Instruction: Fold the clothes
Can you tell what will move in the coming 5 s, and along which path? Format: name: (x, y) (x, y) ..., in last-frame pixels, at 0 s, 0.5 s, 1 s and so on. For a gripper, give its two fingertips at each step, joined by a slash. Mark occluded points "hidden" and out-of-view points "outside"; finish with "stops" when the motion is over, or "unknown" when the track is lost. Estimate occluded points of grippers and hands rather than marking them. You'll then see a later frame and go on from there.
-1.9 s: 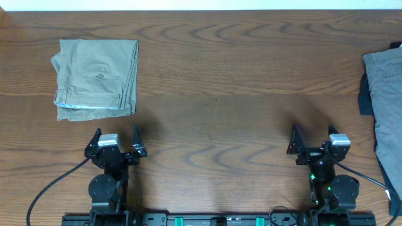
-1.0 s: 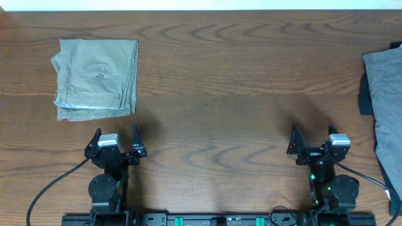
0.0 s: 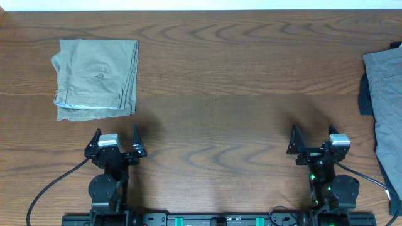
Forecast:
robot's right gripper: (295, 125)/(328, 125) (295, 125)/(328, 125) (295, 125)/(328, 125) (295, 125)/(328, 125) (295, 125)/(328, 125) (295, 125)/(328, 125) (303, 123)/(338, 125) (321, 82)/(361, 88) (354, 40)/(396, 46) (373, 62)/outside (367, 66)/(399, 67)

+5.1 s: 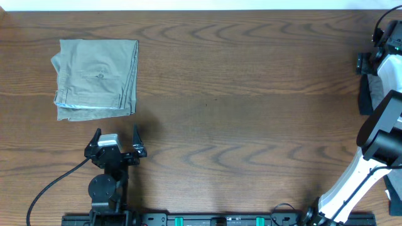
grey shorts: (391, 116) (391, 116) (391, 116) (389, 116) (388, 115) (386, 115) (385, 115) (385, 115) (368, 115) (296, 105) (265, 108)
black shirt: (393, 129) (393, 129) (393, 129) (391, 127) (389, 125) (388, 124) (388, 124) (388, 124) (382, 119) stops
robot's right gripper: (368, 65)/(399, 65) (363, 69)/(390, 68) (380, 67)/(380, 67) (375, 44)/(382, 44) (361, 44)/(383, 43) (354, 57)/(370, 57) (366, 57)/(366, 57) (367, 48)/(367, 48) (300, 47)/(300, 47) (204, 76)/(205, 76) (174, 106)/(181, 101)

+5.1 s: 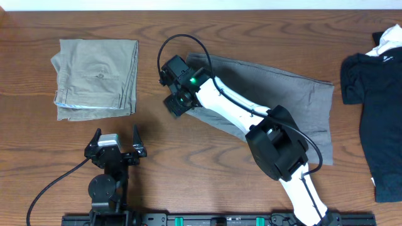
grey shorts: (259, 108) (259, 108) (259, 108) (259, 108) (250, 103) (240, 98) stops
robot's left gripper: (102, 130)/(135, 126) (102, 130)/(135, 126) (102, 130)/(135, 126) (102, 130)/(135, 126) (102, 130)/(135, 126) (102, 130)/(135, 126) (102, 130)/(135, 126) (102, 130)/(135, 126) (108, 121)/(143, 124) (101, 71)/(140, 77) (123, 55)/(153, 57)
robot's right gripper: (169, 111)/(184, 101) (220, 88)/(241, 82) (290, 98)/(290, 98) (308, 108)/(308, 108) (308, 93)/(308, 93) (290, 80)/(290, 80) (280, 80)/(283, 80) (280, 81)/(287, 82) (272, 81)/(290, 83) (274, 76)/(294, 79) (314, 54)/(337, 57)

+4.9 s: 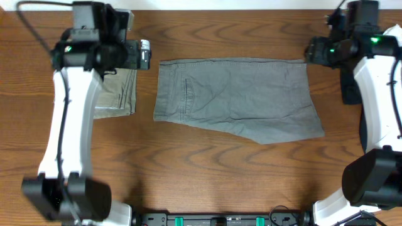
robot's left gripper: (119, 51)/(151, 54) (135, 64)/(162, 66) stops
robot's right gripper: (307, 52)/(329, 56) (311, 58)/(332, 57) (298, 66)/(311, 63) (294, 66)/(311, 63) (292, 69)/(308, 66) (294, 67)/(306, 64) (298, 65)/(300, 65) (291, 66)/(305, 64) (293, 61)/(306, 58) (293, 62)/(306, 59) (294, 64)/(302, 62)

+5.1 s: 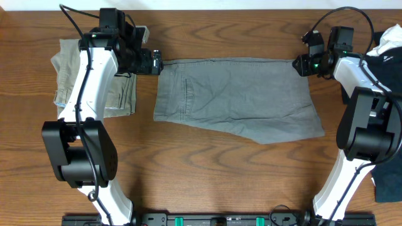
grey shorts: (239, 98) (239, 98) (239, 98) (239, 98) (239, 98) (239, 98) (238, 97) (236, 95) (235, 97) (232, 98) (230, 100)
robot's left gripper: (136, 66)/(162, 67) (136, 65)/(162, 67) (139, 65)/(165, 67) (149, 69)/(170, 71) (154, 68)/(172, 71) (165, 70)/(170, 71) (167, 71)/(167, 71) (163, 60)/(163, 60) (159, 84)/(159, 84) (156, 114)/(157, 114) (160, 132)/(161, 132)
robot's right gripper: (294, 64)/(301, 63) (295, 65)/(295, 65) (289, 64)/(289, 64) (288, 66)/(288, 66) (290, 66)/(290, 66) (290, 67)/(290, 67) (291, 65)/(291, 65) (298, 59)/(298, 59) (299, 88)/(299, 88) (289, 123)/(289, 123) (288, 134)/(288, 134)

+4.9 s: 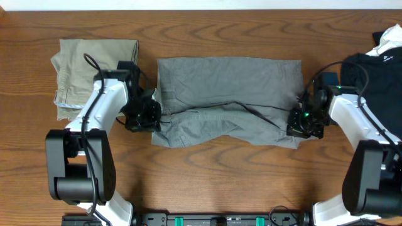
grey shorts: (230, 100) (228, 92) (225, 76) (224, 65) (224, 77) (224, 90) (225, 101) (225, 105) (225, 105) (224, 107) (224, 109)
robot's left gripper: (160, 131)/(160, 131) (160, 123)/(161, 123) (161, 101)/(162, 101) (159, 95)/(159, 95) (149, 96)/(149, 96) (147, 123)/(147, 122) (137, 150)/(155, 147) (133, 120)/(156, 116) (151, 134)/(157, 133) (153, 150)/(159, 149) (150, 162)/(155, 161)
robot's right gripper: (288, 134)/(288, 134) (284, 126)/(284, 126) (283, 97)/(283, 97) (282, 88)/(282, 88) (297, 91)/(297, 91) (297, 136)/(297, 136) (289, 145)/(308, 152) (293, 103)/(309, 108) (279, 127)/(281, 128) (280, 156)/(284, 157) (289, 167)/(293, 168)

